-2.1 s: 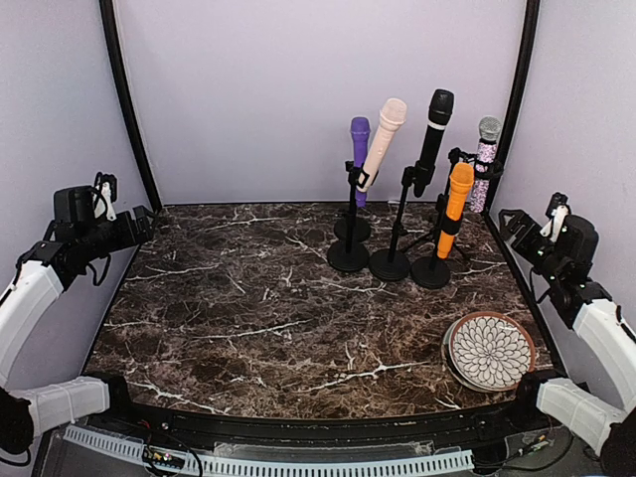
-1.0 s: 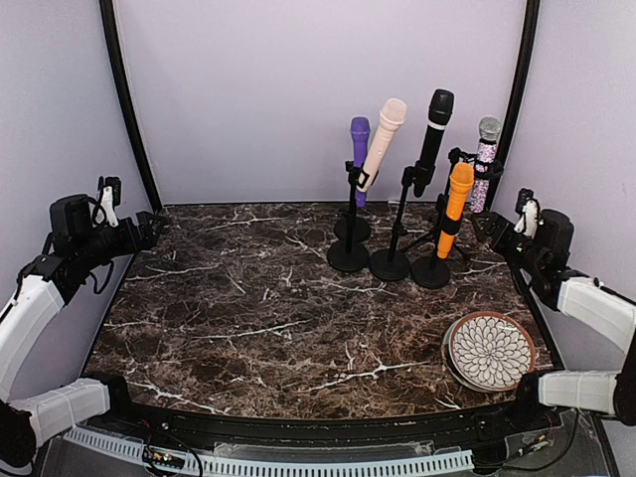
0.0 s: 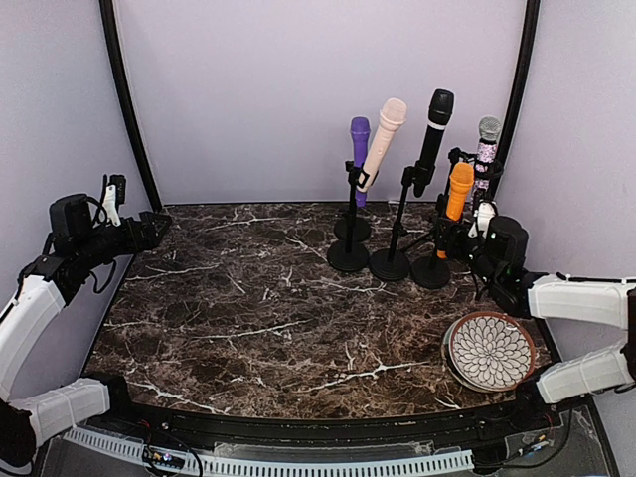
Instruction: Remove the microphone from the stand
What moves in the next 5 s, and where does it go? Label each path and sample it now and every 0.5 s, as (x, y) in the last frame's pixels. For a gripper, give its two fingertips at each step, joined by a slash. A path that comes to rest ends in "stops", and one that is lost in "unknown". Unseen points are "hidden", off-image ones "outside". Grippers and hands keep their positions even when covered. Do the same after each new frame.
orange microphone: (453, 210) (459, 210) (465, 210) (424, 222) (355, 241) (317, 246) (319, 252) (326, 258) (332, 264) stops
short black microphone stand with clamp: (435, 248) (437, 251) (437, 256) (400, 275) (343, 299) (310, 304) (309, 306) (311, 308) stops
robot's left gripper: (142, 224)/(170, 219) (147, 226)/(173, 221) (151, 227)/(176, 223) (152, 226)/(177, 222) (164, 224)/(184, 225) (198, 233)/(204, 251) (234, 243)/(233, 269) (266, 222)/(267, 254) (253, 215)/(262, 247) stops
robot's right gripper: (439, 220)/(463, 224) (443, 213)/(460, 214) (458, 212)/(475, 212) (419, 235)/(434, 229) (327, 254)/(340, 243) (301, 265)/(311, 252) (313, 272)/(332, 246) (347, 258)/(373, 238) (330, 229)/(370, 219) (303, 232)/(350, 223) (316, 234)/(342, 229)

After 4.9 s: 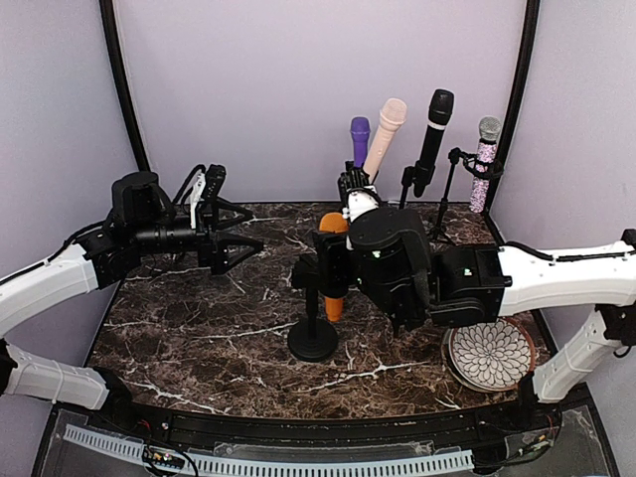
orange microphone: (334, 264) (330, 262) (321, 262) (319, 262) (318, 261) (322, 260) (323, 259) (323, 257) (373, 235) (392, 228) (378, 215)
robot's left gripper: (252, 215)/(262, 245) (257, 223)/(263, 257) (285, 260)/(288, 298) (287, 265)/(293, 299) (287, 269)/(291, 294) (287, 268)/(292, 295) (288, 263)/(294, 300) (290, 274)/(292, 283) (289, 270)/(292, 284) (288, 257)/(297, 297) (281, 235)/(292, 276)
robot's right gripper: (315, 235)/(345, 229) (313, 235)/(337, 226) (304, 242)/(323, 227) (301, 244)/(320, 228) (300, 243)/(319, 227) (308, 239)/(327, 224) (306, 239)/(325, 225) (306, 239)/(325, 224) (363, 218)/(385, 207) (387, 202)/(408, 195) (391, 195)/(412, 187)

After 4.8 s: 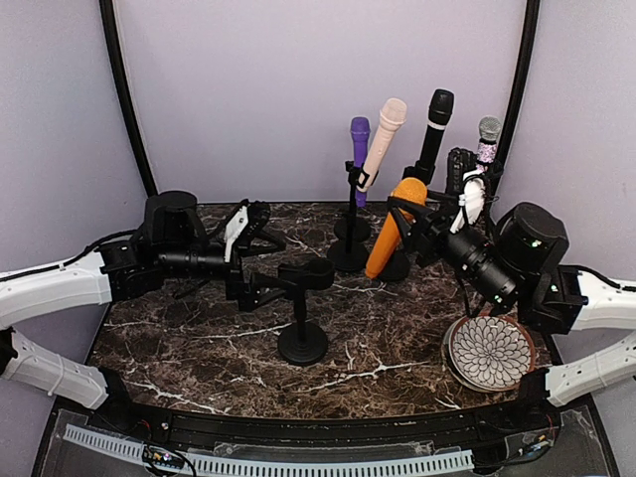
orange microphone: (393, 227) (347, 190) (304, 185) (289, 197) (287, 200) (258, 194) (214, 202) (167, 263) (167, 286) (167, 296) (167, 296)
robot's left gripper: (285, 246)/(295, 288) (283, 200)/(295, 234) (292, 182)/(299, 213) (294, 194)/(297, 213) (295, 197)/(297, 211) (288, 198)/(293, 209) (212, 190)/(223, 193) (163, 263)/(174, 259) (163, 291)/(175, 287) (160, 295)/(179, 289) (150, 285)/(178, 278)
robot's right gripper: (390, 200)/(411, 192) (380, 147)/(399, 142) (298, 150)/(317, 141) (284, 158)/(302, 149) (283, 157)/(300, 150) (289, 158)/(321, 145) (339, 147)/(374, 140) (353, 175)/(388, 166) (370, 182)/(405, 177) (369, 190)/(404, 186) (366, 226)/(400, 216)

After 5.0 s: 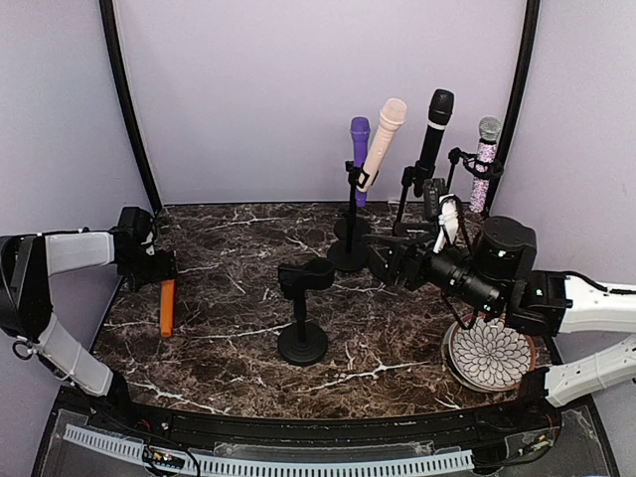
short black microphone stand with clamp: (303, 312) (303, 312) (303, 312) (303, 312) (303, 312) (303, 310) (281, 273) (270, 217) (270, 202) stops
robot's left gripper: (147, 281)/(176, 273) (132, 242)/(162, 233) (180, 198)/(203, 200) (244, 300)/(254, 321) (294, 299)/(307, 323) (301, 295)/(308, 306) (280, 271)/(285, 278) (264, 196)/(271, 200) (268, 193)/(274, 196) (261, 191)/(281, 200) (235, 195)/(263, 202)
robot's right gripper: (364, 238)/(397, 227) (377, 260)/(412, 254) (414, 256)/(444, 259) (401, 253)/(426, 255) (401, 250)/(425, 253) (401, 253)/(424, 257) (400, 253)/(422, 258) (398, 255)/(420, 259) (400, 254)/(422, 259) (398, 251)/(423, 257) (391, 233)/(416, 239)

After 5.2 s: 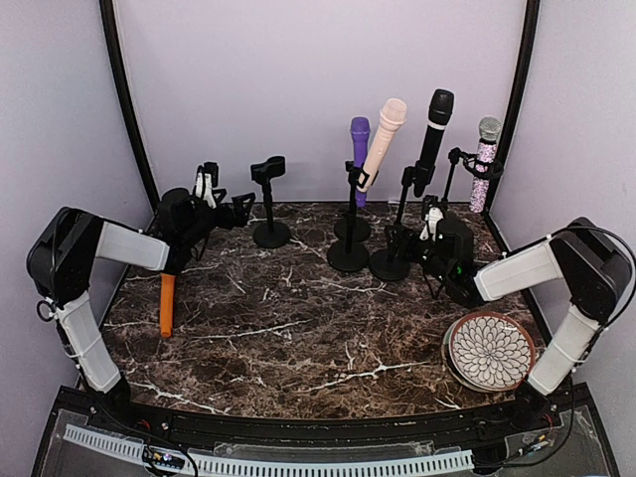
black microphone with white band: (432, 141) (432, 141) (431, 145) (426, 153) (378, 164) (326, 175) (322, 179) (322, 175) (321, 179) (325, 181) (330, 182)
tall black round-base microphone stand: (397, 228) (397, 228) (401, 232) (393, 251) (354, 270) (312, 287) (308, 290) stops
robot's left gripper: (225, 192)/(253, 196) (216, 200)/(243, 201) (214, 206)/(242, 210) (208, 199)/(236, 205) (219, 201)/(239, 216) (280, 230)/(289, 253) (298, 249)/(305, 266) (307, 258)/(308, 262) (307, 263)/(308, 268) (301, 255)/(307, 274) (279, 221)/(289, 245)
robot's right gripper: (387, 228)/(411, 232) (389, 231)/(402, 232) (394, 233)/(402, 232) (391, 255)/(399, 252) (331, 288)/(338, 282) (302, 298)/(307, 292) (299, 301)/(304, 294) (299, 300)/(307, 291) (320, 306)/(344, 284) (342, 292)/(367, 275) (328, 309)/(349, 285)

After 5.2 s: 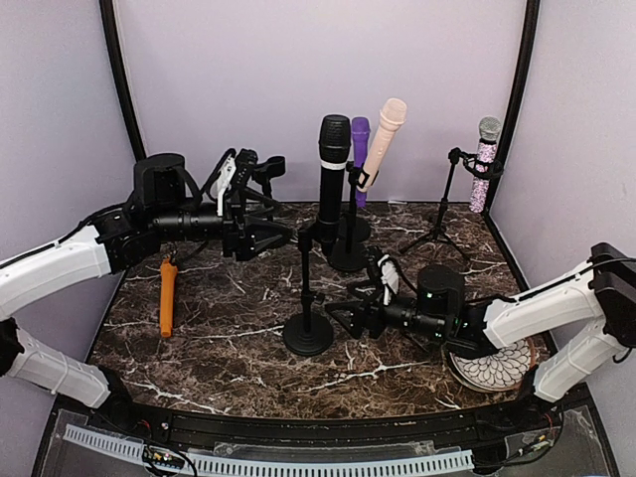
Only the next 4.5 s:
robot's left gripper: (280, 207)/(290, 232) (293, 230)/(299, 256) (283, 232)/(290, 261) (283, 231)/(291, 259) (283, 231)/(291, 260) (284, 237)/(293, 265) (295, 218)/(303, 240) (299, 227)/(303, 241) (302, 235)/(305, 244) (303, 235)/(305, 244)
robot's right gripper: (327, 308)/(347, 289) (322, 295)/(341, 295) (322, 299)/(334, 303) (319, 295)/(329, 300) (316, 298)/(320, 300) (314, 298)/(316, 299) (315, 299)/(317, 299) (315, 299)/(317, 297) (322, 301)/(338, 288) (338, 289)/(358, 286)

